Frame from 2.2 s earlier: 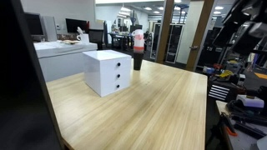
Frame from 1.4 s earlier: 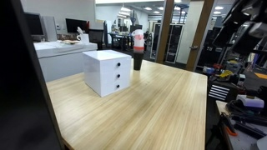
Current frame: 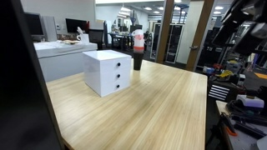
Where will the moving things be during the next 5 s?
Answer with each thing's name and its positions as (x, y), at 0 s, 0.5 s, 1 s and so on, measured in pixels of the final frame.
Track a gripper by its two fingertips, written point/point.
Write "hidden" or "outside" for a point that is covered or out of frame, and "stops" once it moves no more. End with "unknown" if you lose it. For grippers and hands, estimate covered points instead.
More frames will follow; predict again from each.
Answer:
gripper: (218, 45)/(237, 53) (218, 45)/(237, 53) (218, 45)/(237, 53) (210, 45)/(222, 51) (185, 41)/(178, 43) (169, 24)/(152, 20) (158, 14)/(137, 8) (154, 7)/(133, 1) (154, 11)/(136, 5) (158, 16)/(141, 13) (155, 19)/(140, 16)

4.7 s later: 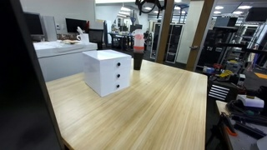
white mug: (139, 36) (139, 36) (139, 36) (139, 36) (139, 36) (139, 36) (140, 36) (139, 31) (138, 26) (137, 20) (139, 28)
pink cup: (139, 41) (139, 41) (139, 41) (139, 41) (139, 41) (139, 41) (140, 41) (139, 37) (138, 32) (138, 27) (139, 35)
gripper: (157, 18)/(141, 15) (153, 22)/(139, 19) (148, 27)/(136, 25) (143, 29)/(132, 27) (145, 31)/(133, 30) (146, 32)/(135, 31) (144, 32)/(137, 32) (144, 31)/(136, 30) (143, 23)/(134, 23) (142, 16)/(133, 16) (140, 20)/(130, 20)

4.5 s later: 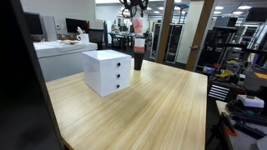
white mug: (137, 20) (139, 29) (141, 38) (149, 50) (152, 58) (153, 62) (152, 67) (152, 69) stops
pink cup: (138, 26) (139, 36) (141, 45) (149, 56) (152, 64) (153, 69) (152, 73) (152, 75) stops
gripper: (142, 16)/(133, 16) (140, 21)/(130, 20) (146, 34)/(136, 33) (154, 46)/(143, 46) (158, 54)/(148, 54) (158, 59)/(148, 58) (158, 65)/(148, 64) (158, 66)/(144, 64) stops

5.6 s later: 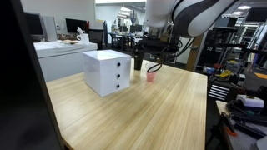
gripper: (154, 61)/(138, 60) (153, 68)/(134, 68) (161, 50)/(144, 52) (158, 40)/(143, 42) (147, 37)/(132, 38) (142, 40)/(128, 40) (141, 40)/(127, 40) (137, 36)/(123, 36) (144, 33)/(131, 33) (149, 35)/(136, 35) (147, 37)/(135, 37)

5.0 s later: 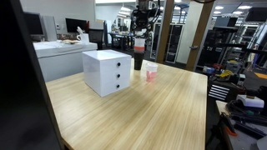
gripper: (147, 37)/(135, 37) (145, 36)/(133, 36) (144, 38)/(131, 38) (146, 39)/(133, 39) (146, 39)/(134, 39) (147, 39)/(134, 40) (147, 41)/(135, 42) (147, 43)/(135, 44) stops

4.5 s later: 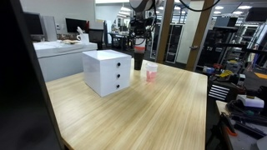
white cup: (140, 45) (140, 45) (139, 45) (138, 44) (137, 41) (137, 38) (137, 36) (135, 33) (133, 31) (131, 28) (128, 28)
red cup: (139, 52) (139, 52) (138, 52) (138, 51) (136, 49) (136, 46) (136, 43) (135, 41) (133, 38) (130, 36) (128, 36)
gripper: (146, 44)/(134, 44) (146, 44)/(134, 45) (144, 45)/(135, 45) (143, 44)/(134, 44) (142, 41)/(133, 41) (141, 39)/(132, 39) (140, 36)/(131, 36) (142, 31)/(132, 31) (139, 28)/(130, 28) (135, 27)/(125, 27) (133, 28)/(123, 28)

